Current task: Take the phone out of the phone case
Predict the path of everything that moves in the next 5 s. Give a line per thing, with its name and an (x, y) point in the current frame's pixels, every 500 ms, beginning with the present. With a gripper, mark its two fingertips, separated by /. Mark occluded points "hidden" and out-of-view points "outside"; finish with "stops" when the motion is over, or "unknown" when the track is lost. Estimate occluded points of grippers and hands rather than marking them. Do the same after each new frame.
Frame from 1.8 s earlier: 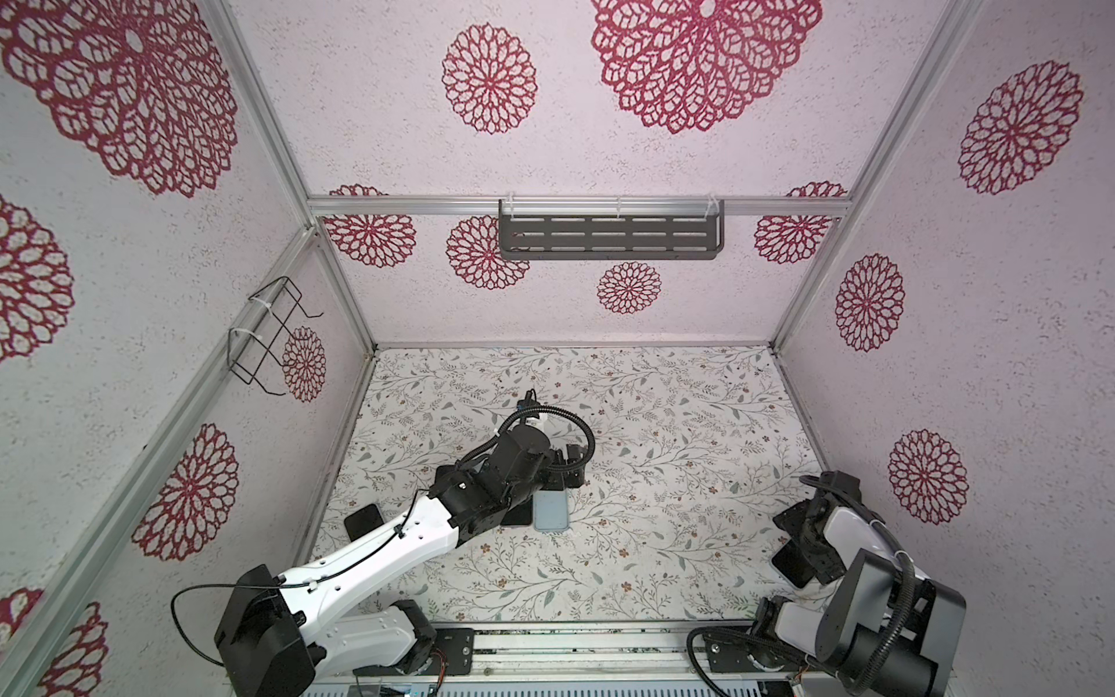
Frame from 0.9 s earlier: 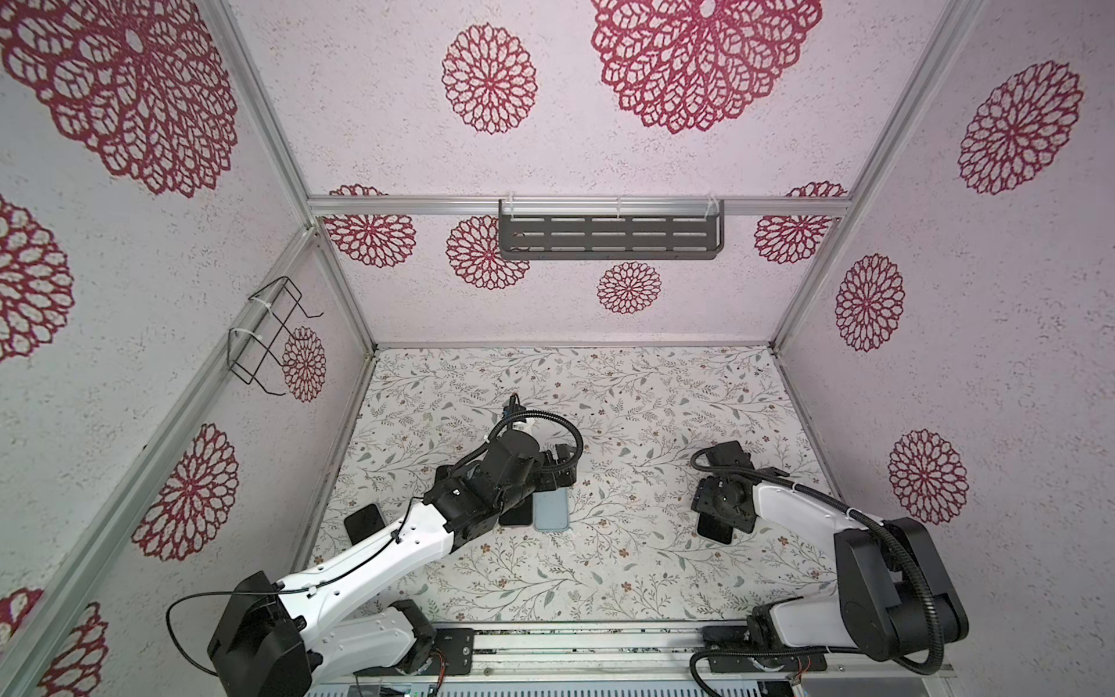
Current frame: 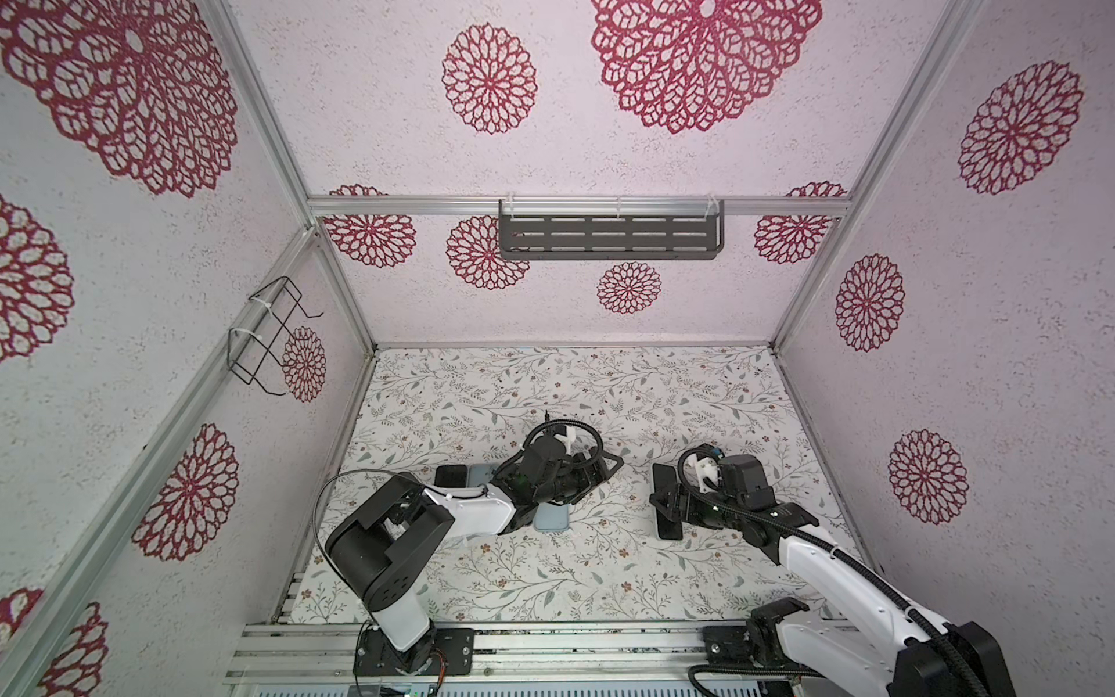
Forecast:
black phone: (667, 500) (655, 505) (652, 504) (613, 453) (551, 358) (541, 331) (545, 332) (554, 336) (556, 338) (561, 343) (573, 346)
light blue phone case: (667, 500) (655, 505) (652, 504) (613, 453) (551, 358) (541, 331) (545, 332) (554, 336) (556, 338) (561, 343) (573, 346)
robot's left gripper: (600, 481)/(623, 463) (626, 484)/(644, 469) (642, 492)/(651, 485) (625, 472)/(628, 470) (522, 333)/(524, 331) (525, 330)/(525, 327) (531, 331)/(531, 329) (535, 337)/(535, 334) (537, 338)/(537, 336) (539, 340)/(538, 337) (555, 344)/(553, 340)
robot's right gripper: (651, 500)/(675, 505) (640, 505)/(662, 509) (637, 503)/(659, 507) (638, 492)/(658, 495) (642, 427)/(651, 433) (621, 394)/(623, 393) (598, 382)/(596, 378) (587, 372)/(586, 371) (586, 369)/(585, 369) (585, 378)/(585, 377) (595, 386)/(594, 383)

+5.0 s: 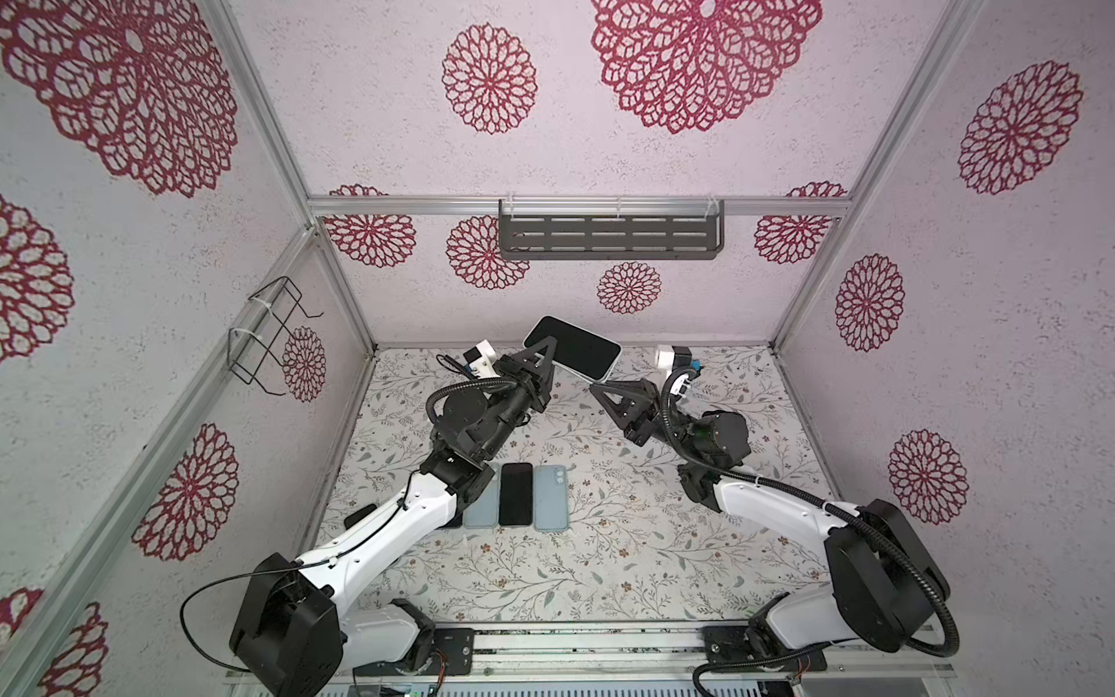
black phone: (573, 347) (566, 335) (580, 355) (580, 357) (580, 356) (579, 353) (569, 328) (564, 311) (571, 316) stops
light blue phone case: (573, 347) (566, 336) (580, 356) (580, 357) (580, 356) (579, 353) (569, 328) (564, 311) (571, 316) stops
robot's left gripper: (555, 344)/(553, 340) (553, 331)/(552, 327) (570, 338)/(570, 336) (572, 339)/(572, 337) (572, 339)/(572, 336) (571, 335)/(571, 334) (563, 311)/(561, 308) (561, 290)/(559, 287) (573, 300)/(572, 297) stops
robot's right gripper: (594, 386)/(594, 383) (624, 411)/(624, 398) (630, 403)/(629, 385) (615, 407)/(610, 394) (612, 398)/(609, 391) (609, 394)/(607, 392) (602, 369)/(600, 367) (588, 354)/(585, 350) (604, 342)/(604, 329) (592, 390)/(600, 380) (589, 381)/(592, 369)

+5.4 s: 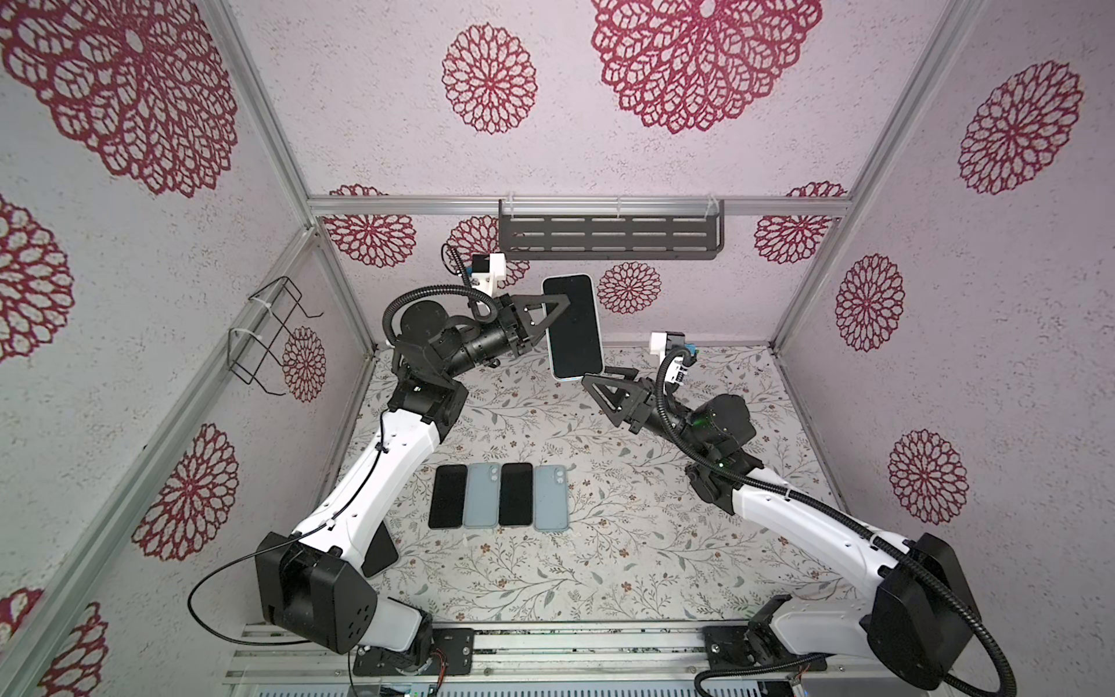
black phone: (573, 326) (573, 326) (573, 326) (572, 327) (571, 328) (570, 328) (568, 330) (567, 331) (569, 336) (573, 342) (580, 368)
light blue phone case: (573, 326) (573, 326) (573, 326) (572, 327) (571, 328) (570, 328) (568, 330) (567, 331) (569, 336) (573, 342) (580, 368)
robot's left gripper: (566, 302)/(566, 300) (566, 301)/(566, 299) (566, 301)/(566, 298) (566, 303)/(566, 300) (566, 304)/(566, 301) (565, 307)/(565, 305) (563, 307)/(563, 305) (561, 310)/(561, 307) (563, 316)/(563, 314) (568, 323)/(568, 322) (576, 349)/(578, 347)

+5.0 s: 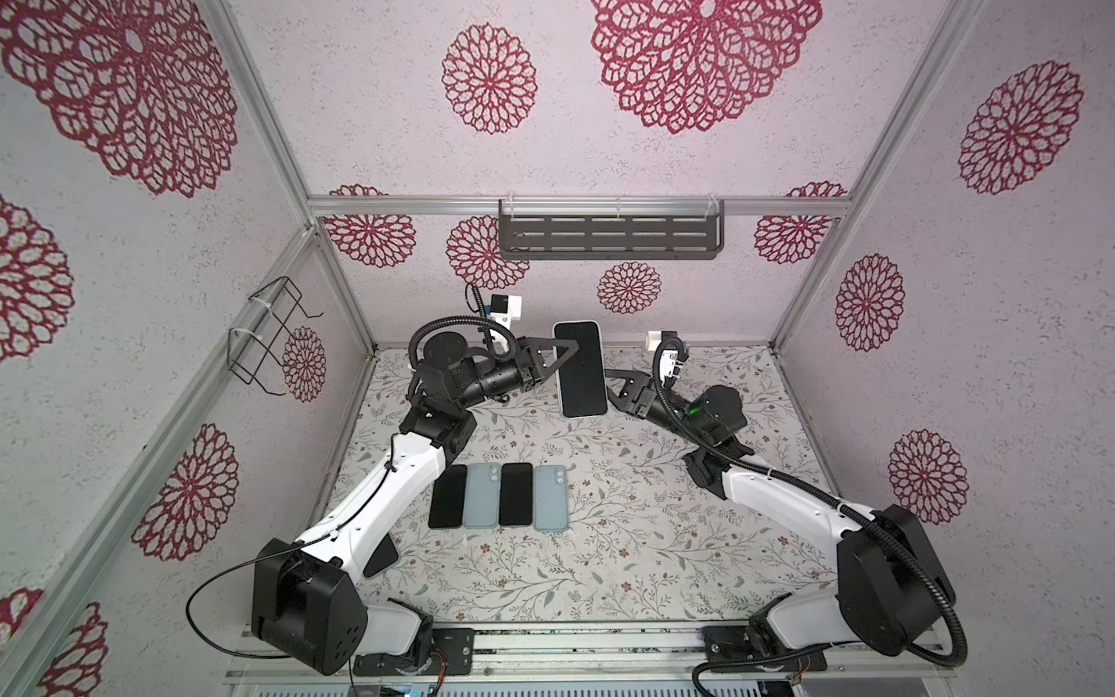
black phone: (580, 368) (592, 401) (614, 456) (623, 487) (623, 501) (622, 504) (623, 507) (625, 511) (625, 514) stops
light blue phone case: (580, 368) (592, 401) (614, 456) (623, 487) (623, 501) (622, 504) (623, 507) (625, 511) (625, 514) (627, 514) hidden
robot's left gripper: (576, 349)/(578, 347) (587, 382)/(589, 379) (618, 450)/(623, 445) (617, 469)/(631, 458) (605, 479)/(633, 471) (605, 499)/(642, 502) (606, 517)/(643, 522) (614, 517)/(644, 525) (619, 518)/(640, 525) (623, 522)/(638, 529) (609, 529)/(622, 536)
robot's right gripper: (594, 370)/(593, 372) (605, 407)/(605, 408) (630, 472)/(630, 473) (638, 494)/(638, 494) (637, 507)/(638, 508) (637, 509)/(638, 510) stops

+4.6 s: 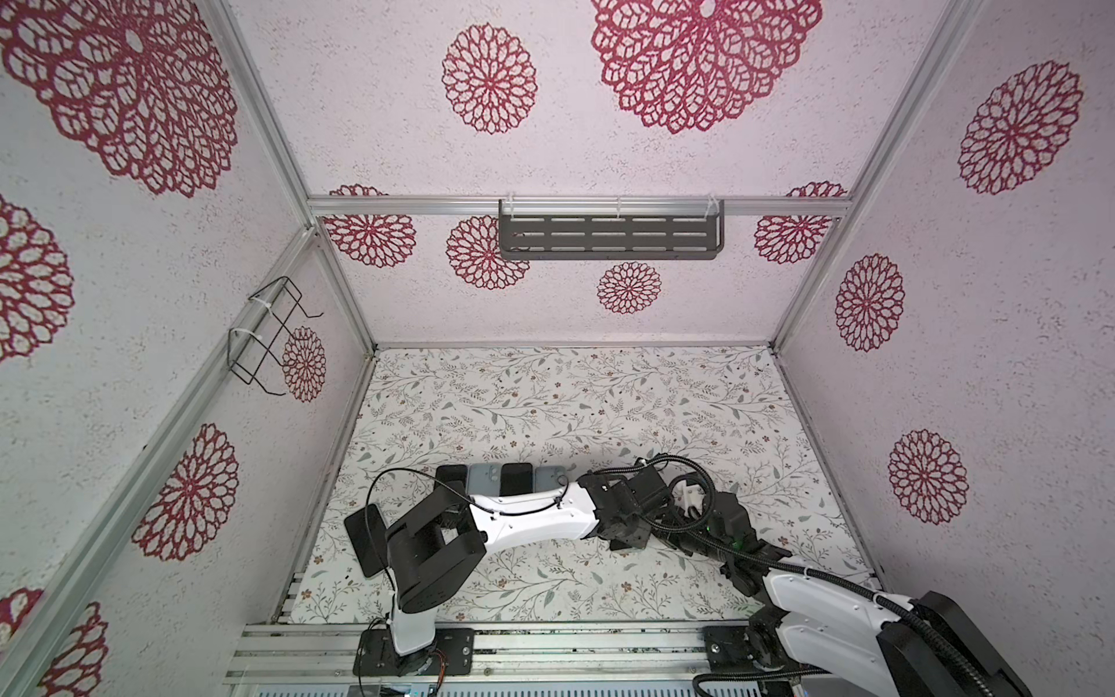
black phone: (624, 516) (620, 523) (609, 521) (602, 518) (601, 518) (600, 516) (592, 510) (580, 505) stops
light blue phone case: (627, 514) hidden (641, 518) (644, 513) (645, 512) (641, 518) (630, 512) (616, 504) (608, 502) stops
robot's left gripper: (622, 522)/(637, 528) (603, 533)/(615, 539) (597, 523)/(615, 531) (591, 503)/(610, 509) (535, 454)/(577, 455) (470, 463)/(519, 461) (443, 473)/(494, 469) (436, 476)/(487, 470) (428, 487)/(479, 474) (407, 518)/(451, 490) (355, 547)/(390, 506)
robot's right gripper: (640, 517)/(641, 518) (643, 514)/(644, 514) (650, 519)/(651, 519) (658, 516)/(660, 517) (654, 521)/(655, 522) (655, 527)/(656, 528) (640, 517)/(641, 518) (627, 508)/(629, 509) (617, 507)/(619, 509) (603, 495)/(633, 505) (624, 492)/(659, 497)

